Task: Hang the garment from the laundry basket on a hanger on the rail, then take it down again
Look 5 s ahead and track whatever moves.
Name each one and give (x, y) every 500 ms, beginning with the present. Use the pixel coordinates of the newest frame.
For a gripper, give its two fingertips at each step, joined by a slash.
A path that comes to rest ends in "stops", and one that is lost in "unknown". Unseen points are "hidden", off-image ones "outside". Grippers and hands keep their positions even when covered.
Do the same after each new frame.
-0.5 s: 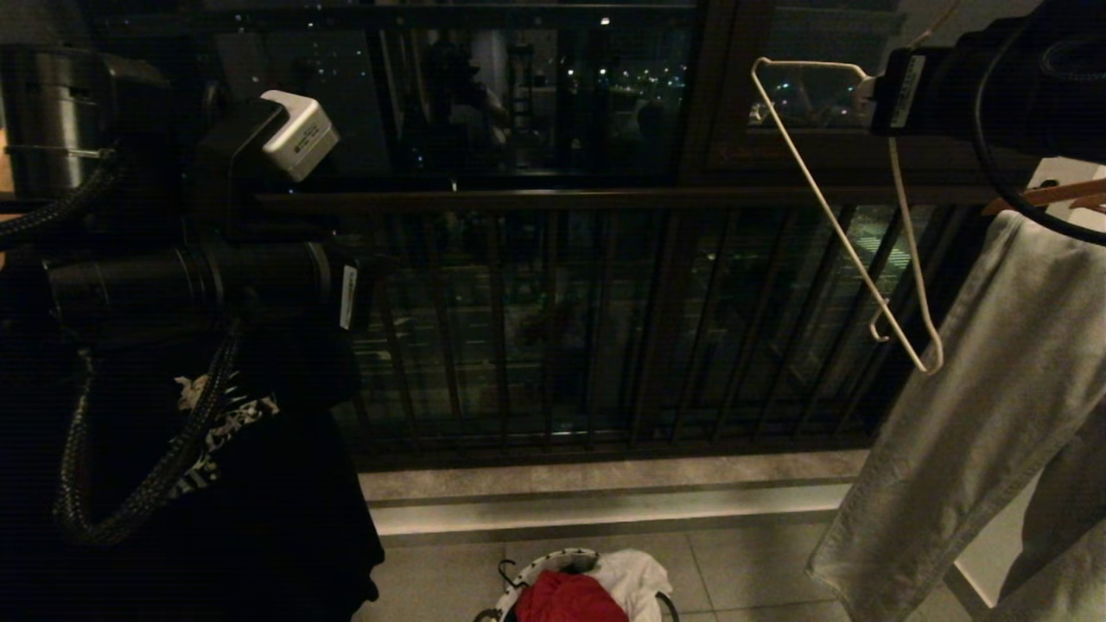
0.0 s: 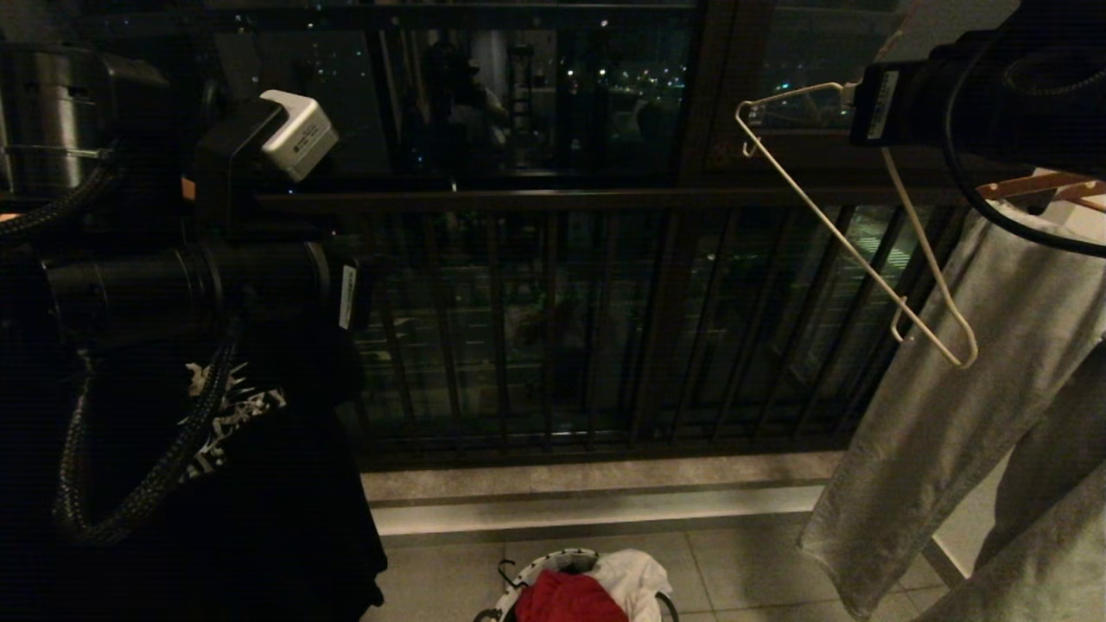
white wire hanger: (868, 200) (853, 192) (838, 183) (867, 182) (871, 194) (869, 209) (842, 196) (834, 190) (854, 210) (902, 220) (956, 221)
robot's left gripper: (408, 268)/(412, 269) (409, 269)/(412, 270) (409, 269)/(412, 270) (409, 270)/(413, 271) (409, 273)/(413, 274) (409, 274)/(412, 276) (402, 285)/(405, 287) (327, 300)/(330, 301) (70, 345)/(75, 346) outside outside
robot's right gripper: (855, 122)/(857, 122) (851, 129)/(853, 129) (822, 138)/(877, 133) (825, 147)/(915, 137) (923, 163)/(1041, 151) (1096, 191)/outside outside outside stops

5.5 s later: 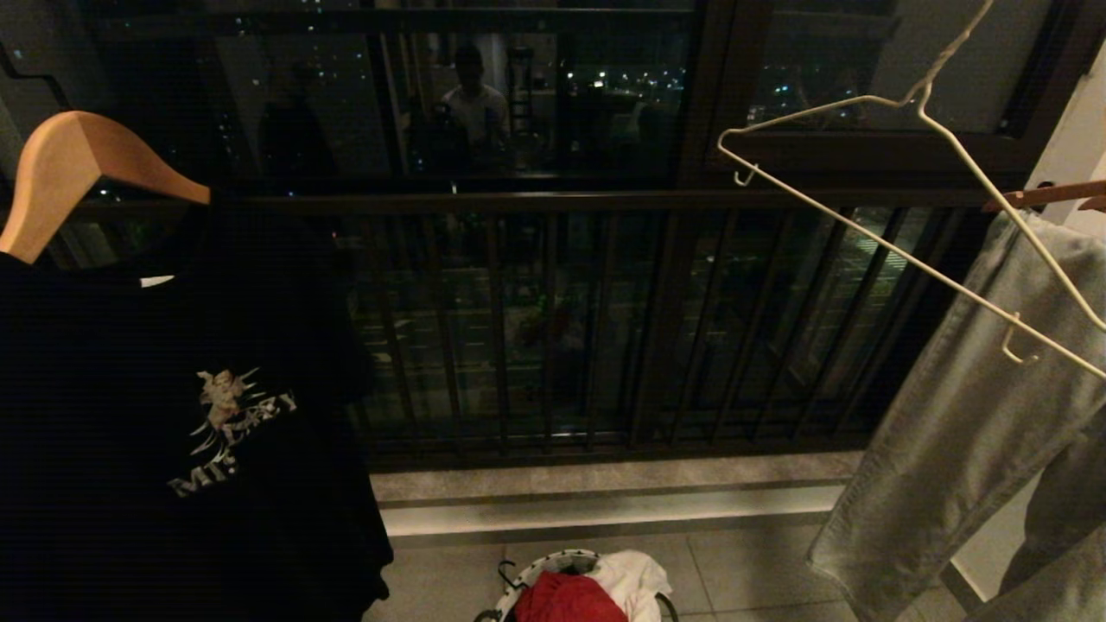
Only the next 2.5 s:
white wire hanger: (930, 197) (901, 187) (865, 184) (902, 179) (910, 190) (923, 190)

